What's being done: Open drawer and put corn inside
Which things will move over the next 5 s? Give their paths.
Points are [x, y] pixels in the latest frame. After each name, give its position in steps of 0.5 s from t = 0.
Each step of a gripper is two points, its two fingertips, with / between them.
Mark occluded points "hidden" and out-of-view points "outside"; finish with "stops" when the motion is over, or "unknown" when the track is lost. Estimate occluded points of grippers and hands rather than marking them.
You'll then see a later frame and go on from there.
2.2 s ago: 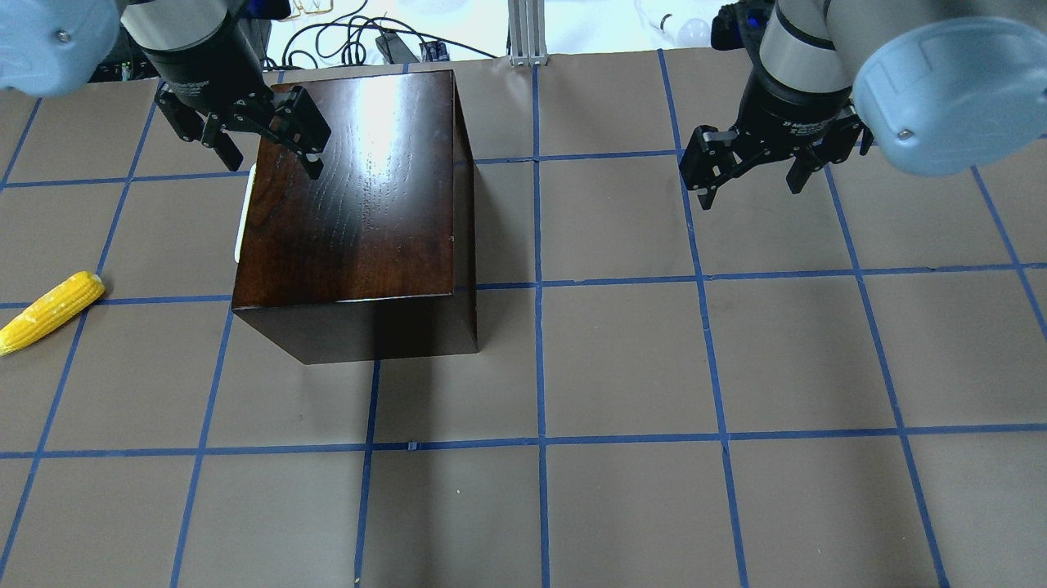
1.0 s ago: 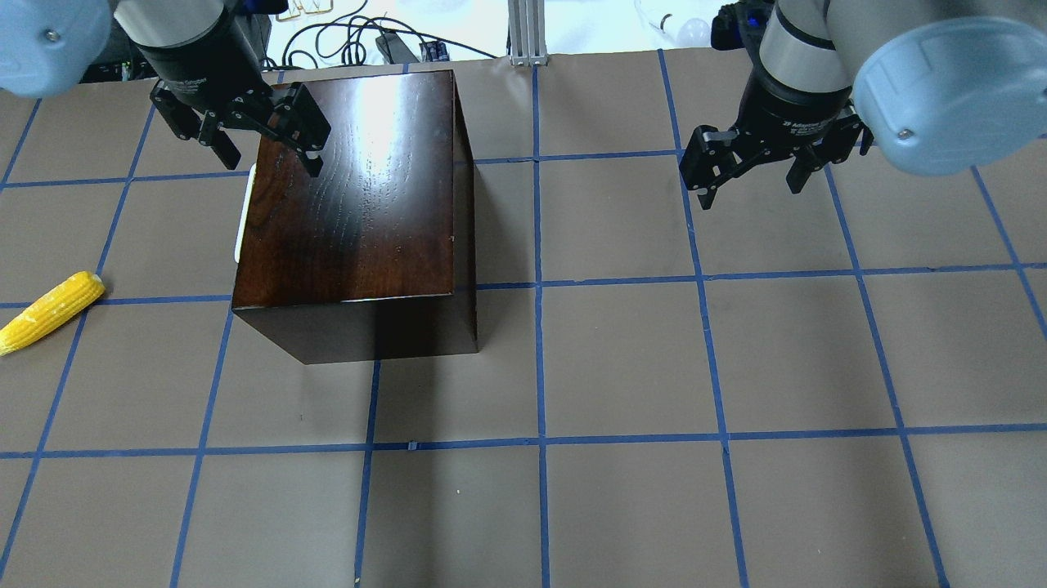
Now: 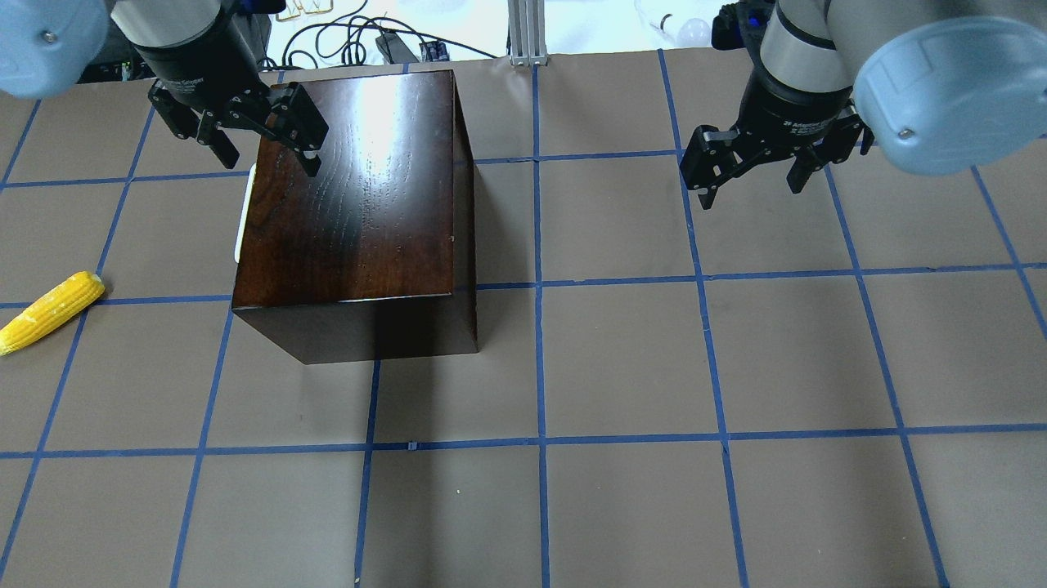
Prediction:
left gripper: [231, 165]/[312, 173] [208, 155]/[289, 155] [161, 152]/[239, 146] [130, 177]/[193, 170] [143, 194]/[198, 187] [171, 206]/[223, 198] [189, 213]/[236, 203] [202, 218]/[245, 205] stops

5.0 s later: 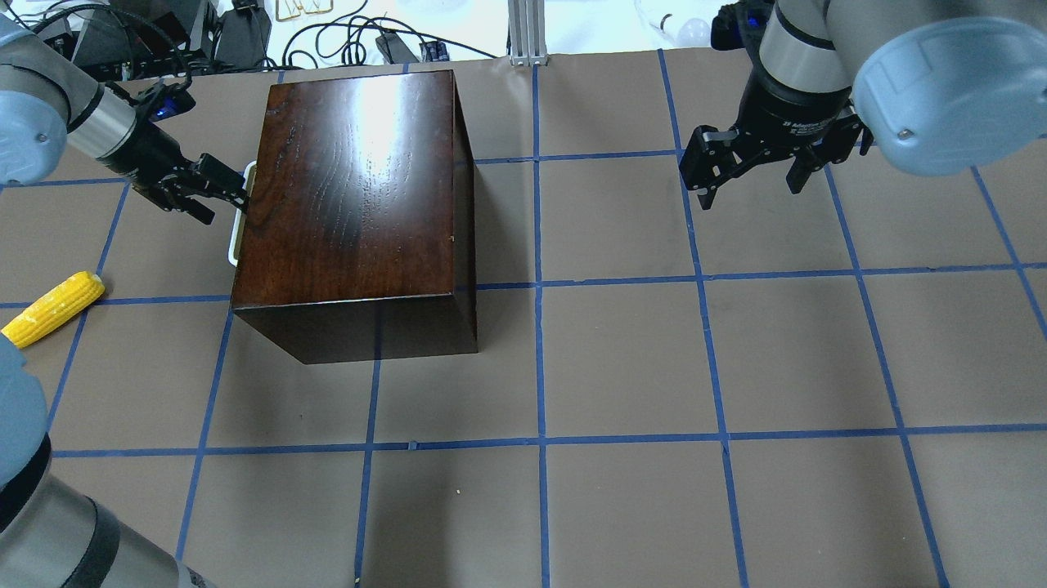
wooden drawer with white handle: [303, 214] [297, 214] [291, 215] [286, 215] [277, 216] [263, 217] [250, 217] [239, 218] [231, 220] [225, 220] [217, 220]
left gripper: [209, 220]/[247, 206] [205, 215]/[240, 204] [199, 215]/[234, 204] [193, 215]/[229, 204] [183, 213]/[220, 203] [169, 212]/[206, 204] [156, 211]/[192, 205] [144, 210]/[180, 207] [136, 212]/[172, 209] [130, 211]/[166, 210] [122, 208]/[158, 209]

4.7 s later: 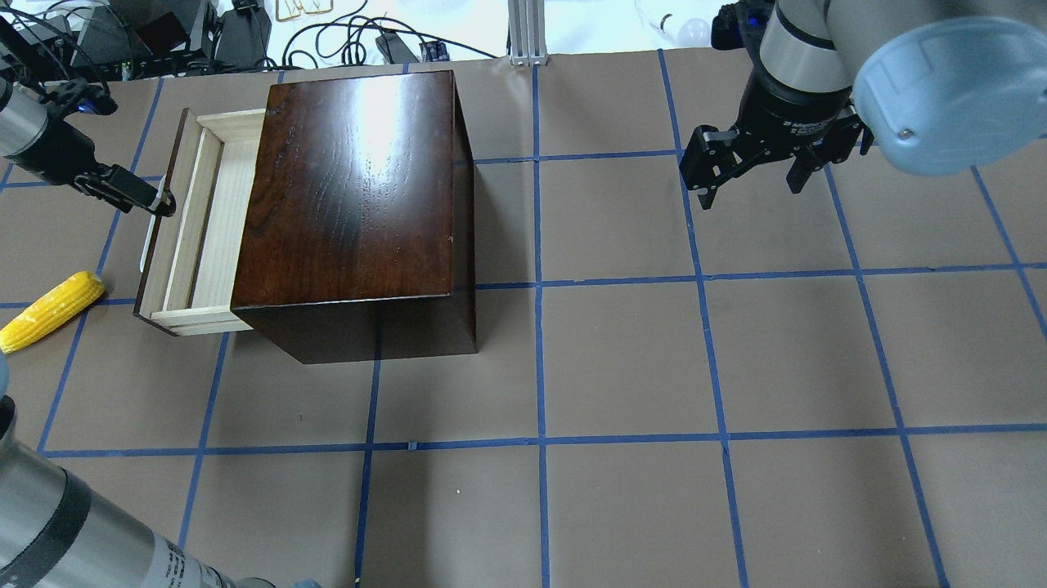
left gripper: [128, 209]/[164, 209] [119, 208]/[155, 209] [105, 208]/[144, 213] [57, 222]/[97, 230] [17, 237]/[57, 246] [19, 262]/[54, 268] [21, 288]/[52, 289] [24, 311]/[50, 309] [35, 315]/[60, 320] [39, 313]/[62, 323] [29, 302]/[51, 313]

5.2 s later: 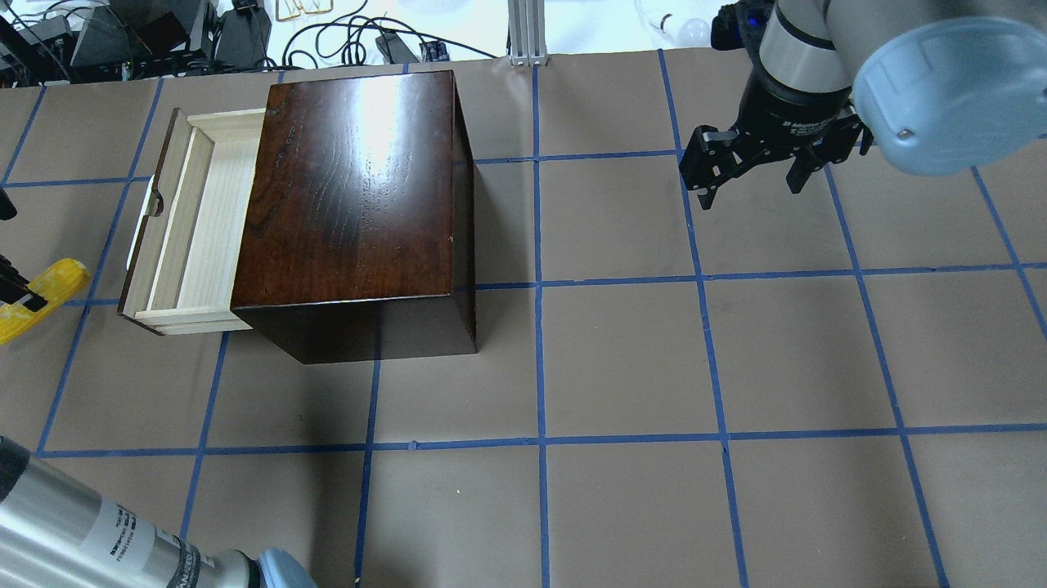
yellow corn cob: [36, 302] [16, 263] [21, 222] [58, 187] [124, 161] [156, 169] [183, 184] [210, 198] [215, 205] stops
left gripper: [21, 296]/[44, 305] [1, 256]/[21, 269] [7, 208]/[28, 224] [46, 171]/[68, 185] [113, 146]/[136, 150] [144, 156]/[170, 158] [168, 171]/[198, 172] [192, 187]/[226, 187] [181, 177]/[226, 171] [162, 161]/[221, 149] [172, 142]/[240, 128]

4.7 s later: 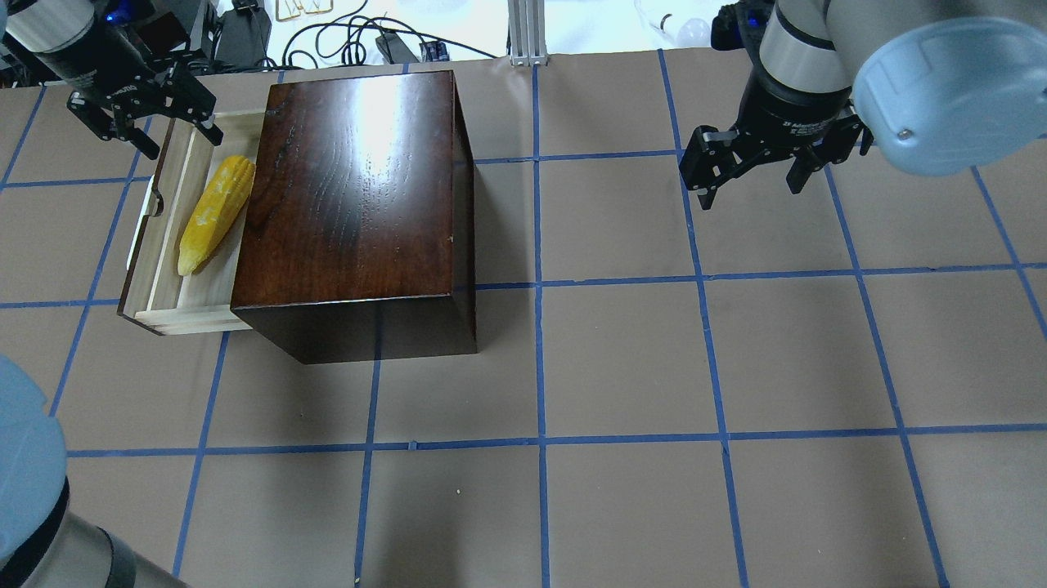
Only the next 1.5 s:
left gripper: [155, 155]/[219, 140] [182, 134]/[253, 120] [253, 152]/[330, 139] [241, 195]/[326, 186]

